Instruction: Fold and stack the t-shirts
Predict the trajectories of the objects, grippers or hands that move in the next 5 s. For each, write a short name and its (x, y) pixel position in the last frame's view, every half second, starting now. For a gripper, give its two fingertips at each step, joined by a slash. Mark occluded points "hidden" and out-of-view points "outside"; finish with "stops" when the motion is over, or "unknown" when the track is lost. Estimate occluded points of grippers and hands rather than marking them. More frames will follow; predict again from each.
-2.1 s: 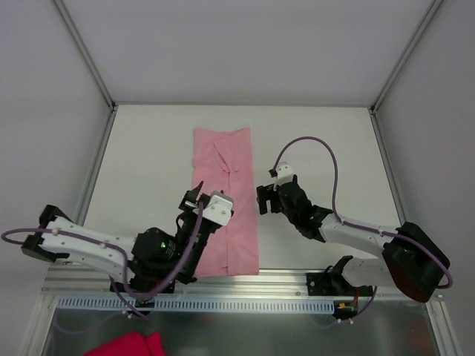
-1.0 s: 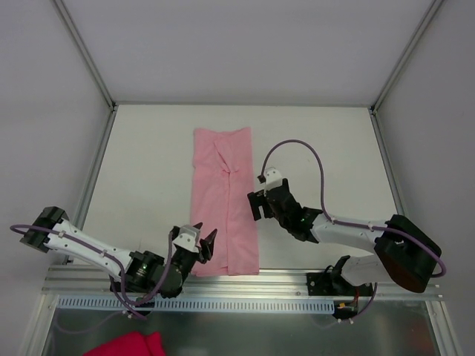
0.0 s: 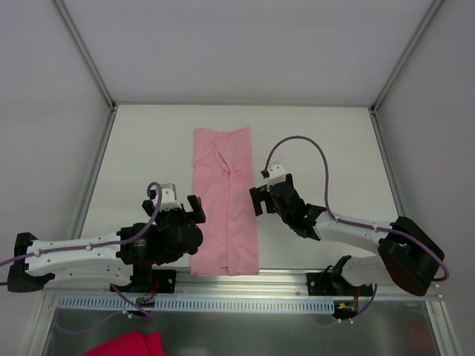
robot's left gripper: (169, 200)/(198, 197) (176, 187)/(201, 182) (180, 173)/(196, 170) (180, 175)/(189, 171) (186, 180)/(193, 178) (185, 185)/(196, 184) (190, 210)/(206, 211) (203, 221)/(220, 221) (193, 227)/(204, 227) (189, 224)/(200, 224) (188, 224)/(199, 224)
robot's right gripper: (254, 199)/(277, 190) (256, 194)/(279, 186) (257, 194)/(280, 186) (258, 194)/(282, 185) (263, 190)/(286, 184) (263, 191)/(285, 185) (262, 192)/(285, 186) (261, 193)/(283, 187) (260, 194)/(282, 187) (246, 209)/(268, 197) (251, 226)/(278, 215)

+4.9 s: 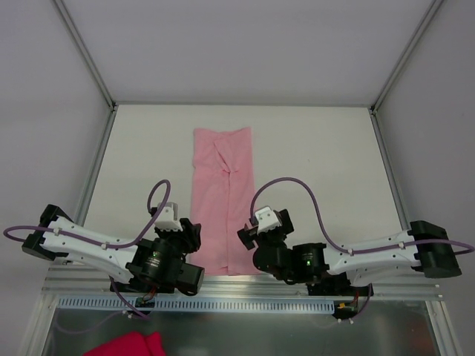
robot's left gripper: (188, 224)/(199, 224) (188, 225)/(199, 224) (189, 225)/(202, 225) (186, 227)/(198, 227) (183, 227)/(196, 227) (187, 226)/(200, 225) (202, 239)/(212, 240) (190, 241)/(200, 246) (199, 241)/(207, 243) (189, 236)/(200, 240) (181, 238)/(190, 241)
robot's right gripper: (247, 223)/(274, 211) (246, 234)/(275, 228) (271, 228)/(298, 223) (261, 229)/(286, 220) (259, 229)/(284, 219) (258, 229)/(284, 219) (255, 229)/(281, 219) (253, 232)/(277, 220) stops

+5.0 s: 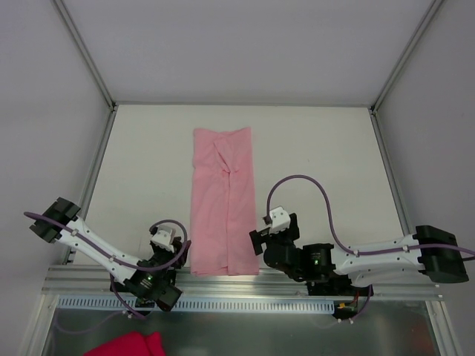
robot's left gripper: (180, 237)/(189, 241) (183, 239)/(193, 242) (177, 218)/(190, 218) (171, 207)/(189, 207) (168, 172)/(193, 177) (131, 137)/(151, 141) (163, 151)/(165, 152) (117, 113)/(145, 115) (124, 99)/(161, 101) (118, 101)/(149, 101) (146, 134)/(147, 134)
robot's right gripper: (254, 232)/(279, 221) (255, 236)/(280, 224) (255, 236)/(280, 224) (252, 235)/(277, 223) (250, 235)/(274, 222) (250, 234)/(275, 221) (249, 233)/(273, 221) (244, 234)/(268, 221) stops

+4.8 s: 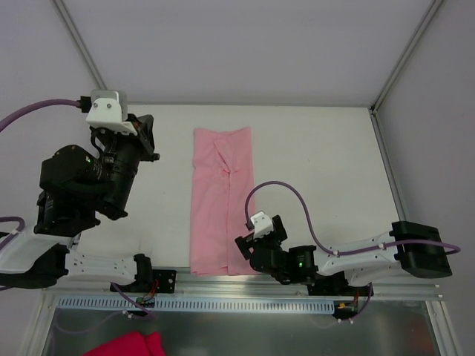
robot's left gripper: (149, 115)/(151, 115) (154, 169)/(156, 169) (175, 204)/(176, 204) (175, 226)/(199, 227) (176, 232)/(197, 237) (170, 230)/(193, 236) (182, 223)/(183, 223) (202, 203)/(203, 203) (213, 178)/(213, 177) (211, 166)/(212, 166) (218, 160)/(219, 160)
robot's right gripper: (242, 236)/(266, 223) (243, 236)/(266, 221) (246, 229)/(271, 216) (257, 225)/(282, 216) (260, 227)/(286, 218) (259, 229)/(284, 220) (263, 209)/(263, 209) (244, 191)/(244, 191) (246, 188)/(246, 188) (244, 189)/(244, 189) (248, 185)/(248, 185)

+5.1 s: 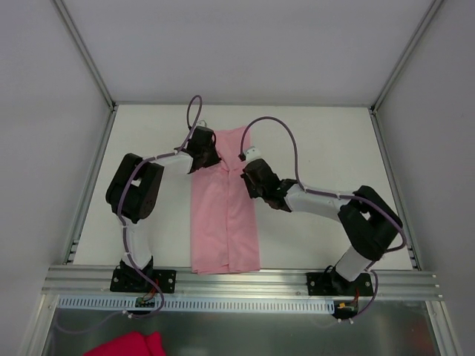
pink t-shirt: (223, 202) (226, 194) (229, 189) (229, 188) (229, 188) (229, 188) (230, 188) (233, 188) (237, 189) stops
robot's left gripper: (219, 160)/(219, 159) (227, 152)/(227, 152) (234, 147)/(235, 147) (219, 127)/(220, 127) (203, 150)/(204, 150) (198, 148)/(199, 148) (192, 143)/(193, 142) (186, 148)/(187, 148) (184, 166)/(204, 161) (202, 194)/(215, 193) (202, 225)/(212, 225)
robot's right gripper: (251, 184)/(251, 184) (269, 175)/(269, 175) (268, 180)/(268, 180) (253, 212)/(253, 212) (249, 220)/(249, 220) (233, 221)/(233, 221) (236, 228)/(236, 228) (243, 227)/(243, 227) (247, 225)/(260, 217) (254, 225)/(271, 218) (275, 224)/(294, 221)

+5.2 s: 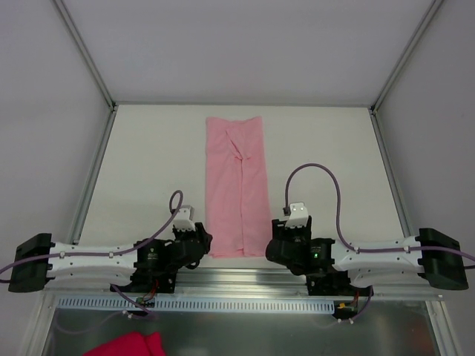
robot's left gripper: (200, 234)/(211, 235) (198, 235)/(208, 235) (207, 244)/(217, 245) (205, 247)/(216, 247) (208, 246)/(210, 246) (210, 246)/(211, 246) (207, 249)/(224, 250) (208, 251)/(225, 252) (211, 251)/(218, 251) stops
robot's right gripper: (277, 226)/(295, 224) (273, 234)/(291, 231) (268, 239)/(285, 236) (263, 243)/(280, 239) (269, 243)/(272, 242) (270, 242)/(270, 242) stops

